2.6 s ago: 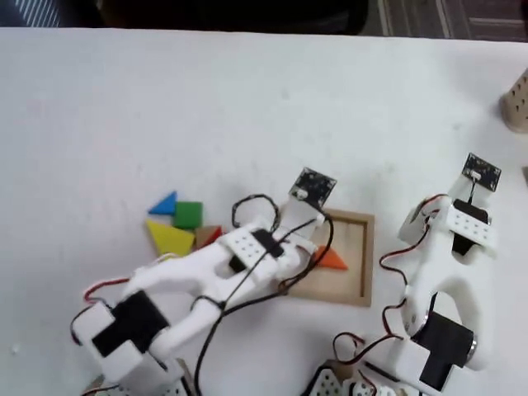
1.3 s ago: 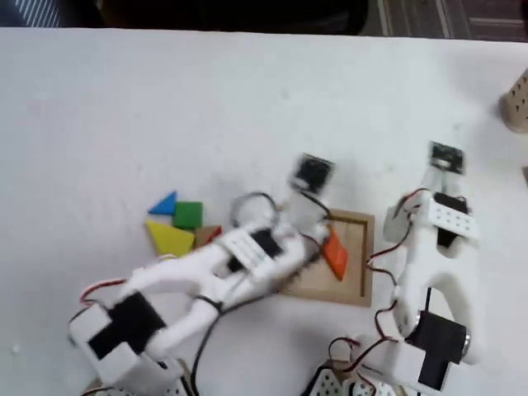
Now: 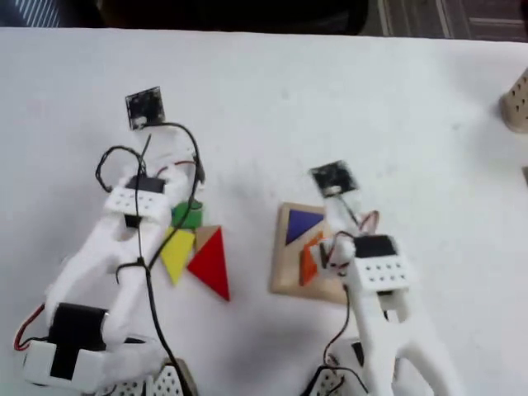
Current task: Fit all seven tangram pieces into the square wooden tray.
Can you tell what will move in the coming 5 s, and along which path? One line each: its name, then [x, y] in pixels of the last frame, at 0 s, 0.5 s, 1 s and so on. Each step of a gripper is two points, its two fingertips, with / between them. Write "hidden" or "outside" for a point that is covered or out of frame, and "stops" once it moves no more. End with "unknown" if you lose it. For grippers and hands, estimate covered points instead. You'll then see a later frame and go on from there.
orange parallelogram: [311, 259] [303, 259] [295, 259] [288, 259] [284, 259] stops
square wooden tray: [324, 254] [322, 254] [321, 254] [318, 254] [314, 254] stops
left gripper: [172, 175]/[200, 176] [172, 175]/[200, 176] [172, 175]/[200, 176] [172, 175]/[200, 176] [172, 177]/[200, 178] [169, 177]/[198, 178] [153, 185]/[179, 185] [145, 198]/[170, 198] [153, 199]/[179, 203] [147, 201]/[170, 206] [144, 201]/[165, 207]
right gripper: [320, 257]/[329, 256] [311, 258]/[320, 256] [302, 259]/[312, 256] [295, 260]/[304, 257] [291, 264]/[300, 261] [293, 257]/[302, 254] [305, 255]/[314, 252] [313, 256]/[322, 253] stops

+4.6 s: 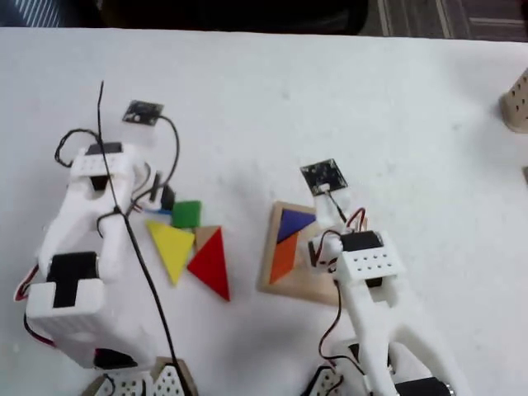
small blue triangle: [163, 205] [163, 202] [159, 200] [155, 199] hidden hidden [150, 196] [150, 196] [150, 196] [150, 189] [168, 187]
left gripper: [145, 201]/[167, 207] [143, 201]/[164, 207] [145, 198]/[168, 209] [148, 194]/[175, 210] [146, 193]/[173, 213] [144, 191]/[169, 210] [144, 189]/[163, 203] [144, 190]/[167, 205] [144, 189]/[162, 200] [145, 183]/[164, 191] [166, 182]/[184, 188]
right gripper: [314, 256]/[323, 253] [314, 256]/[323, 253] [315, 255]/[324, 253] [318, 255]/[327, 252] [318, 255]/[327, 252] [318, 255]/[327, 252] [318, 255]/[327, 252] [318, 255]/[327, 252] [318, 255]/[327, 252] [329, 253]/[338, 252] [345, 253]/[354, 252]

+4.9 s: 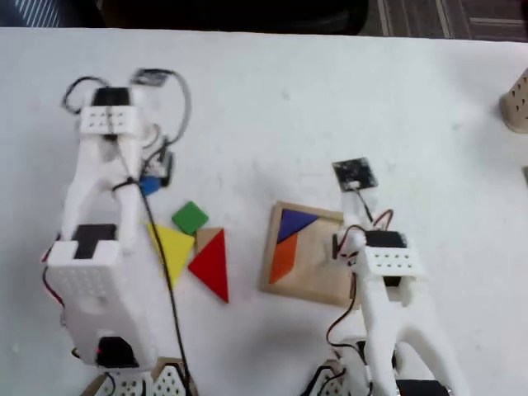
small blue triangle: [149, 184] [245, 201] hidden hidden [314, 260] hidden hidden hidden hidden hidden [338, 227]
left gripper: [146, 179]/[165, 184] [243, 194]/[262, 205] [318, 232]/[329, 249] [310, 251]/[318, 272] [303, 258]/[313, 280] [301, 268]/[313, 285] [300, 255]/[311, 270] [311, 242]/[322, 256] [323, 231]/[334, 245] [322, 226]/[335, 241] [300, 213]/[318, 230]
right gripper: [337, 252]/[346, 251] [375, 257]/[384, 259] stops

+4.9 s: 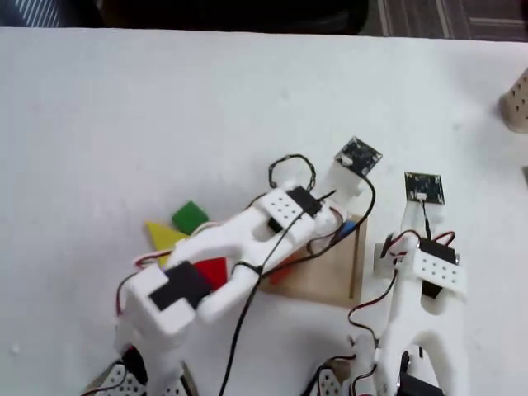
orange parallelogram: [283, 258] [283, 258] [283, 258] [283, 258] [283, 258] [274, 264] [269, 266] [275, 266] stops
purple triangle: hidden [294, 223] [294, 223] [294, 223] [294, 223] [281, 228] [276, 229] [280, 229] stops
square wooden tray: [314, 254] [314, 254] [314, 254] [314, 254] [314, 254] [305, 257] [299, 258] [305, 260] stops
small blue triangle: [338, 227] [338, 227] [338, 227] [338, 227] [337, 226] [324, 226] [318, 227] [323, 228] stops
left gripper: [318, 219]/[335, 237] [228, 191]/[250, 204] [174, 178]/[196, 183] [167, 170]/[190, 174] [151, 169]/[173, 172] [120, 175]/[142, 174] [109, 177]/[131, 175] [136, 183]/[161, 183] [182, 215]/[205, 219] [175, 216]/[207, 212] [173, 216]/[209, 209]
right gripper: [379, 260]/[388, 262] [379, 260]/[388, 262] [362, 259]/[371, 260] [346, 257]/[356, 257] [344, 250]/[353, 250] [334, 246]/[343, 246] [328, 245]/[337, 245] [334, 245]/[343, 245] stops

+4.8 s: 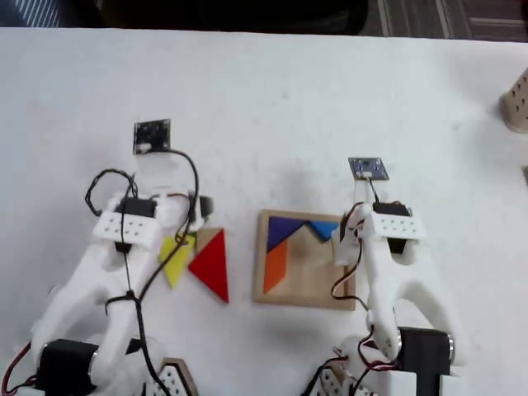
green square: [189, 221] hidden hidden [187, 221] [188, 219] [191, 219] [194, 218] [195, 218] [196, 216] [195, 212] [194, 211]
left gripper: [172, 216]/[208, 209] [175, 217]/[211, 210] [175, 218]/[209, 212] [173, 220]/[208, 210] [172, 219]/[220, 198] [174, 220]/[217, 202] [176, 221]/[214, 206] [179, 222]/[214, 210] [182, 218]/[212, 211] stops

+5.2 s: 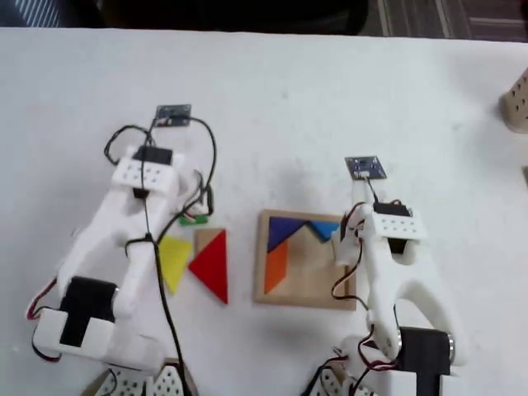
left gripper: [177, 211]/[210, 211] [171, 205]/[201, 201] [177, 210]/[223, 211] [174, 204]/[210, 206] [173, 199]/[201, 202] [173, 201]/[203, 204] [174, 203]/[205, 207] [174, 203]/[205, 208] [175, 202]/[205, 209] [172, 201]/[202, 206] [171, 200]/[201, 205]

